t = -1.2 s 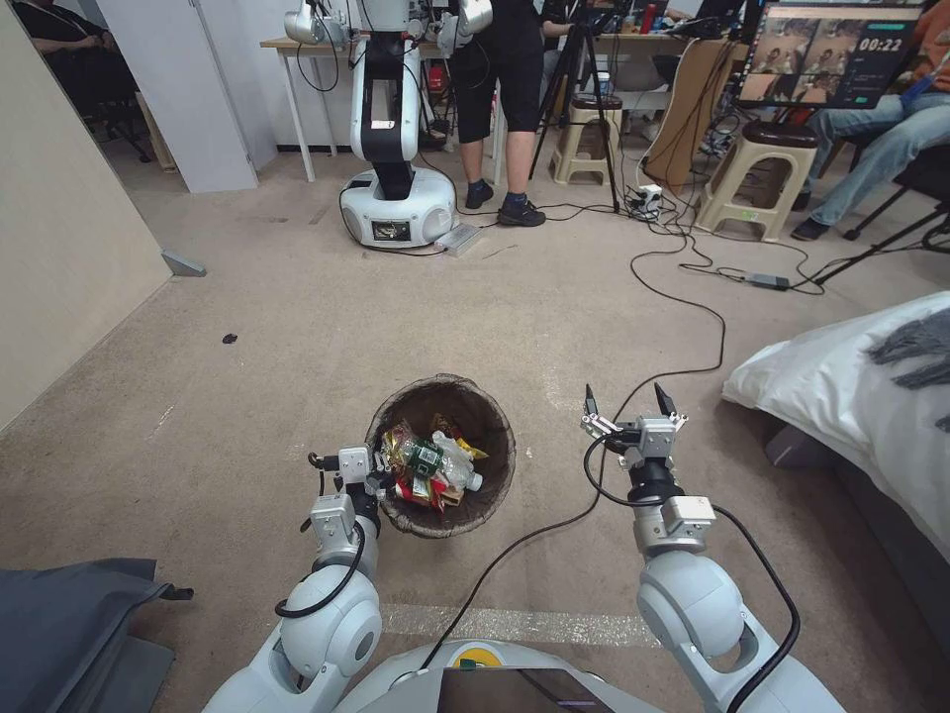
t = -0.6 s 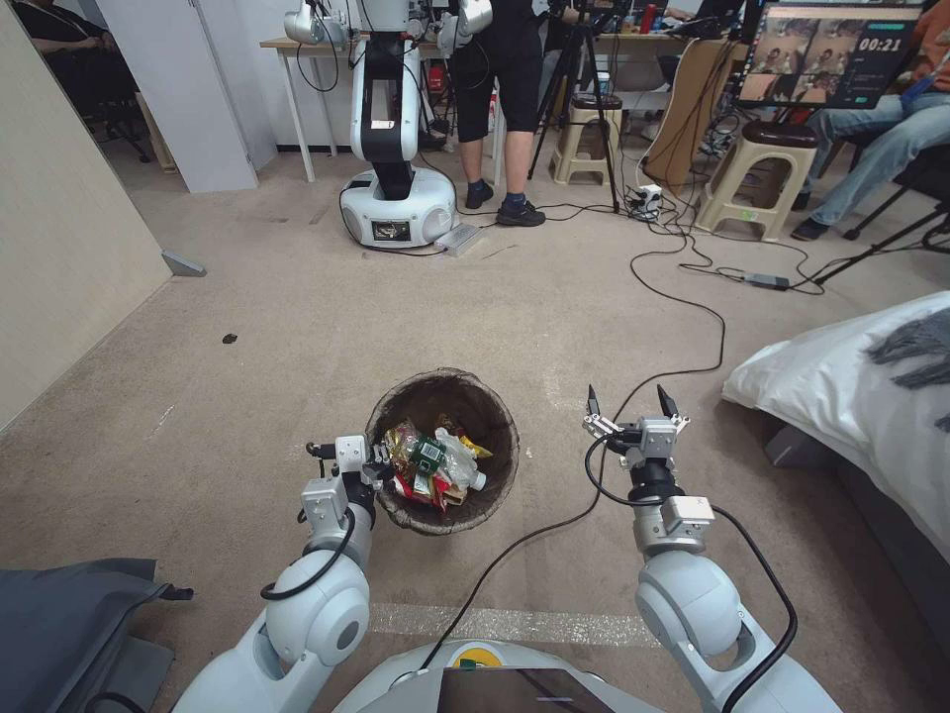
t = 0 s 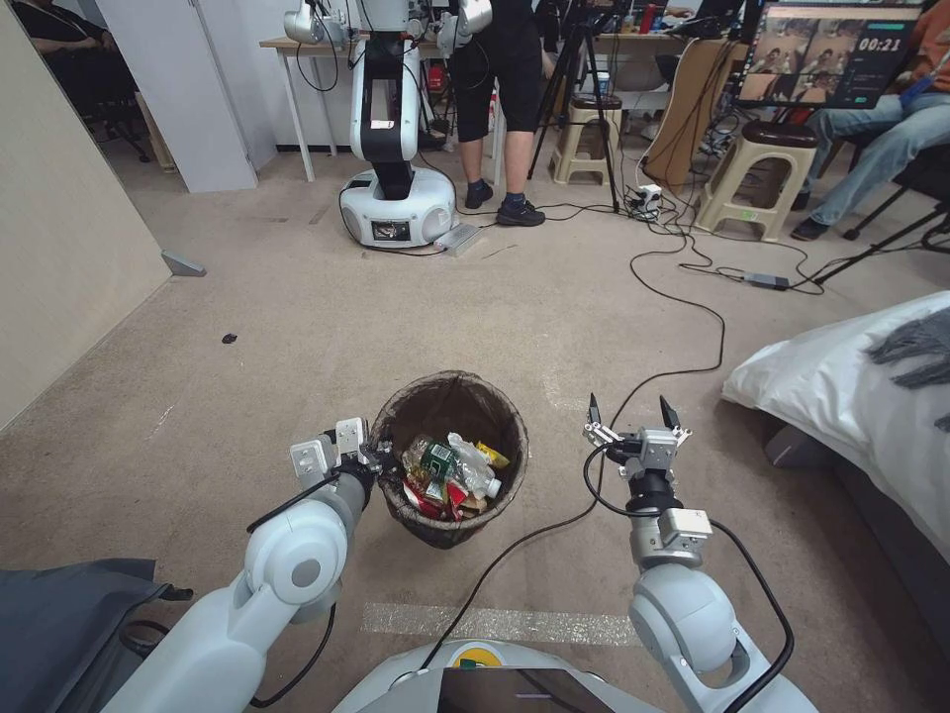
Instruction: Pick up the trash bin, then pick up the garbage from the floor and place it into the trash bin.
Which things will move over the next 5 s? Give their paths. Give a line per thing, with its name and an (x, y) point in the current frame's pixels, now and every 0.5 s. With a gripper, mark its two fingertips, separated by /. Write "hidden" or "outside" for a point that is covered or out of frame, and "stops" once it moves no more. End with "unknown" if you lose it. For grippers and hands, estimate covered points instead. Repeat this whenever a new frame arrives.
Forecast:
dark lined trash bin with garbage: (450, 458) (445, 471) (441, 483) (441, 484) (440, 483) (440, 482) (443, 482) stops
robot's left gripper: (393, 434)/(393, 434) (393, 450)/(394, 450) (393, 465)/(393, 465) (396, 470)/(396, 470) (395, 472)/(395, 472) (388, 476)/(398, 473) (388, 465)/(423, 452) (389, 434)/(434, 420) (325, 378)/(384, 377) (288, 425)/(352, 419) (298, 437)/(361, 430)
robot's right gripper: (660, 396)/(594, 393) (655, 404)/(590, 399) (646, 401)/(582, 397) (645, 400)/(580, 397) (641, 401)/(577, 398) (635, 403)/(572, 400) (632, 407)/(569, 404) (623, 410)/(561, 407) (650, 401)/(587, 394) (666, 407)/(602, 398) (666, 413)/(601, 405)

